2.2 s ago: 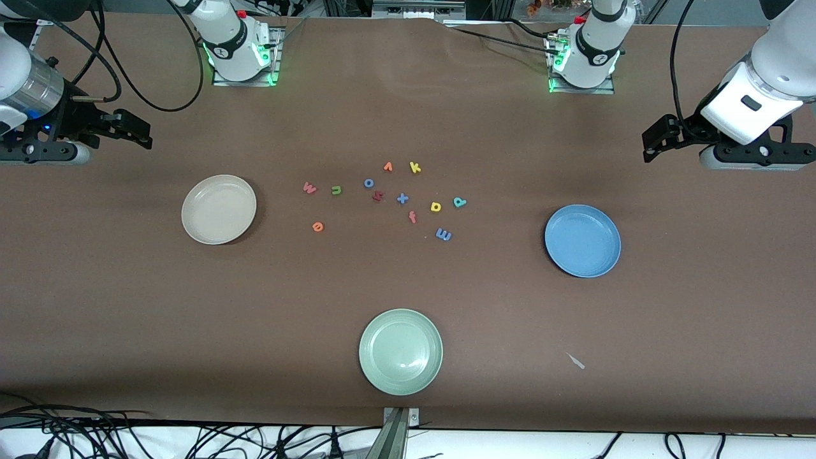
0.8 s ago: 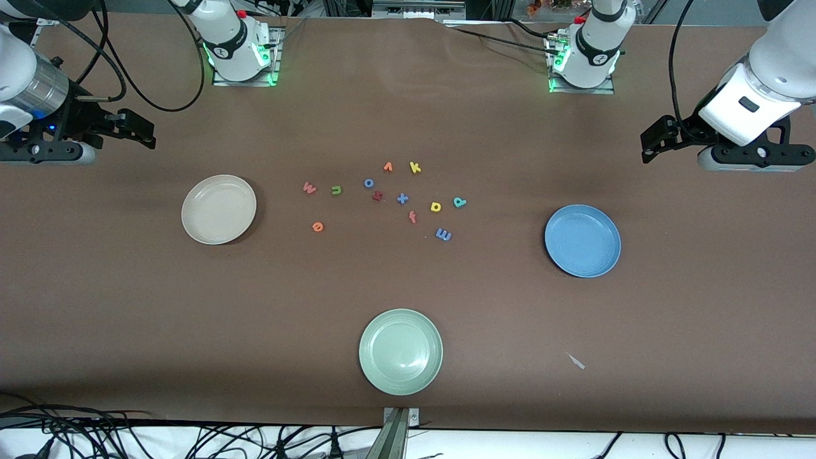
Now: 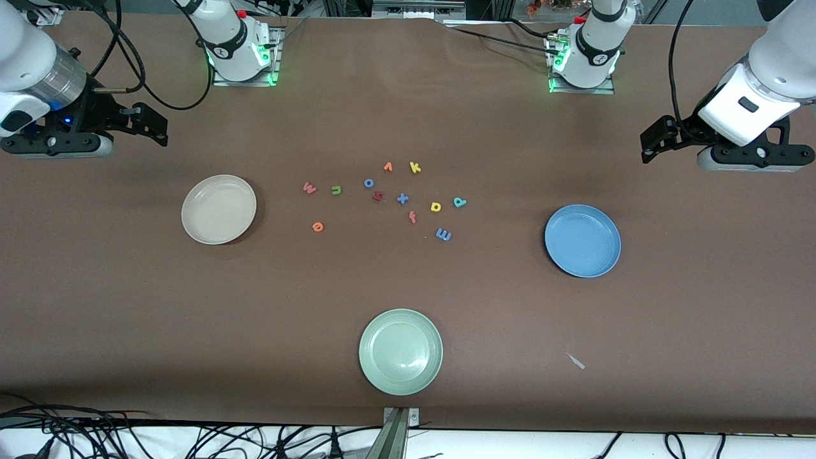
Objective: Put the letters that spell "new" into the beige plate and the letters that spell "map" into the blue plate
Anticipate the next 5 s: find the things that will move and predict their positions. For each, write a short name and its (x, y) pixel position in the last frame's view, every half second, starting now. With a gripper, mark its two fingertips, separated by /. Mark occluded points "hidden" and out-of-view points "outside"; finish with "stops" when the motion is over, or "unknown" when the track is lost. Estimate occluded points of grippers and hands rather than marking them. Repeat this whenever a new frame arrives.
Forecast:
robot's right gripper: (114, 143)/(163, 142) (106, 144)/(155, 144) (104, 144)/(153, 144) (103, 146)/(152, 147) (104, 146)/(152, 147) (103, 147)/(152, 148) (106, 151)/(154, 152) (109, 152)/(156, 154) (108, 152)/(156, 153) (110, 153)/(157, 155) (122, 153)/(169, 158)

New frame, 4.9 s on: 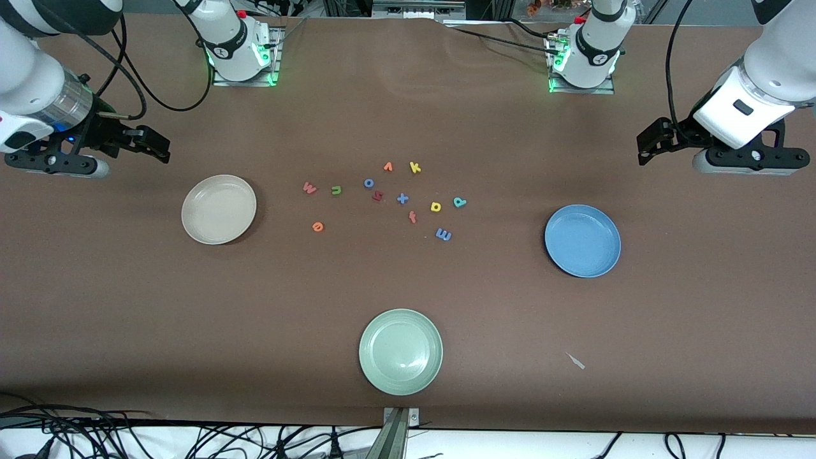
robot's left gripper: (641, 161)/(693, 163) (642, 161)/(693, 163) (642, 161)/(693, 163) (631, 165)/(682, 166) (540, 173)/(583, 181) (488, 188)/(528, 190) (475, 225)/(507, 208) (443, 235)/(467, 211) (435, 245)/(456, 220) (432, 244)/(452, 222) (439, 239)/(445, 233)
robot's right gripper: (119, 154)/(165, 159) (136, 154)/(182, 158) (195, 174)/(237, 168) (238, 193)/(276, 183) (264, 194)/(298, 181) (285, 201)/(313, 183) (293, 200)/(317, 179) (293, 196)/(313, 175) (296, 195)/(312, 177) (300, 193)/(310, 180) (302, 192)/(310, 183)

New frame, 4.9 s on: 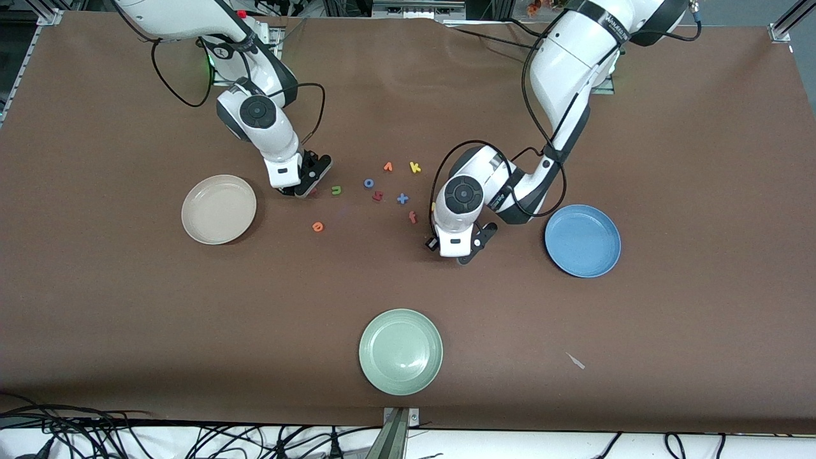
robot's left gripper: (438, 240)/(446, 231) (445, 241)/(452, 234) (490, 246)/(498, 240) (542, 251)/(553, 249) (575, 251)/(585, 251) (571, 252)/(594, 253) (541, 246)/(577, 248) (477, 220)/(513, 217) (445, 215)/(479, 206) (427, 211)/(458, 203) (422, 209)/(448, 203)
robot's right gripper: (302, 192)/(310, 183) (303, 192)/(309, 185) (303, 193)/(309, 186) (276, 201)/(282, 194) (235, 205)/(242, 197) (203, 208)/(211, 201) (202, 212)/(233, 201) (237, 211)/(271, 208) (290, 219)/(323, 220) (296, 227)/(328, 226) (302, 227)/(326, 226)

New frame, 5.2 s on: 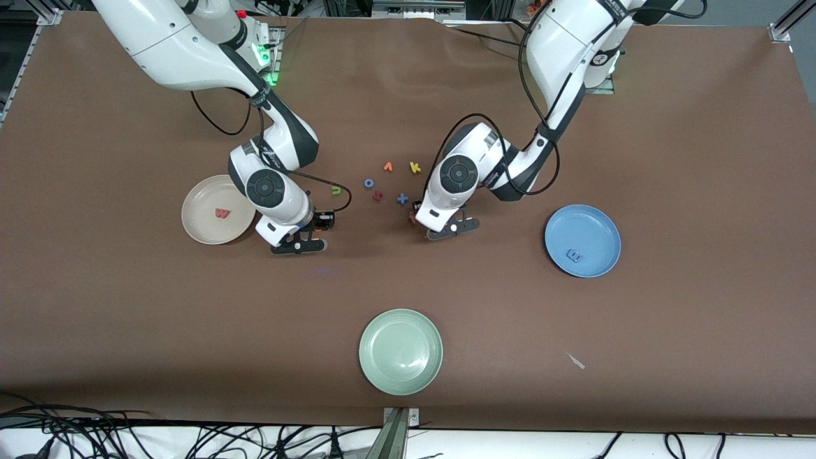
orange letter e: (318, 227) hidden hidden hidden hidden hidden hidden (227, 194) stops
robot's left gripper: (424, 211)/(446, 205) (424, 211)/(446, 206) (426, 209)/(446, 204) (430, 208)/(440, 206) (452, 218)/(463, 215) (502, 228)/(514, 227) (557, 238)/(568, 240) (556, 233)/(580, 236) (497, 217)/(532, 218) (460, 199)/(493, 205) (454, 193)/(482, 211)
robot's right gripper: (306, 228)/(325, 227) (311, 229)/(321, 228) (294, 232)/(304, 230) (240, 220)/(250, 217) (215, 208)/(228, 204) (242, 203)/(275, 196) (294, 191)/(327, 188) (318, 187)/(349, 184) (322, 187)/(349, 185) (327, 187)/(346, 185) (329, 188)/(342, 186)

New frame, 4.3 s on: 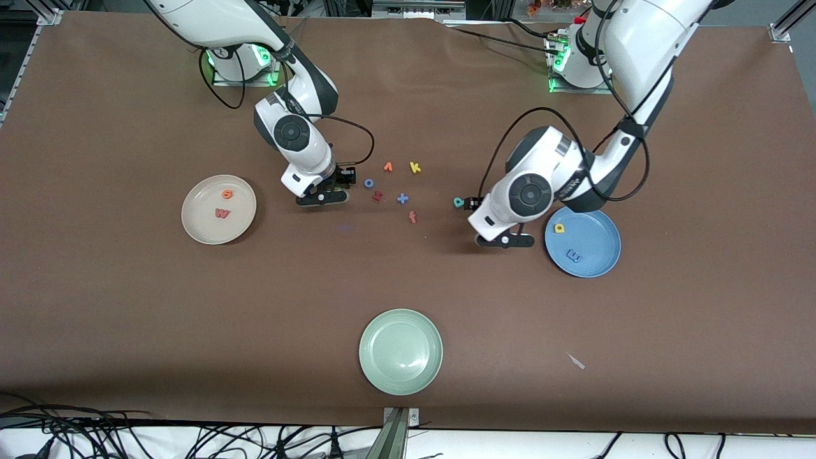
green letter n: (335, 190) (335, 190) (335, 190) hidden hidden (238, 210) stops
teal letter p: (459, 201) hidden hidden hidden hidden hidden hidden hidden hidden hidden (558, 244)
robot's left gripper: (475, 206)/(509, 207) (456, 196)/(486, 209) (452, 193)/(478, 213) (450, 194)/(473, 215) (447, 192)/(470, 213) (455, 198)/(471, 214) (466, 208)/(473, 214) (501, 214)/(509, 221) (559, 232)/(567, 240) (566, 229)/(576, 238) (567, 236)/(596, 262)
robot's right gripper: (326, 188)/(347, 185) (329, 188)/(343, 186) (331, 188)/(339, 187) (317, 191)/(326, 191) (250, 204)/(260, 202) (216, 203)/(226, 201) (195, 203)/(227, 193) (174, 189)/(213, 180) (141, 189)/(185, 181) (100, 173)/(151, 168) (82, 158)/(134, 154)

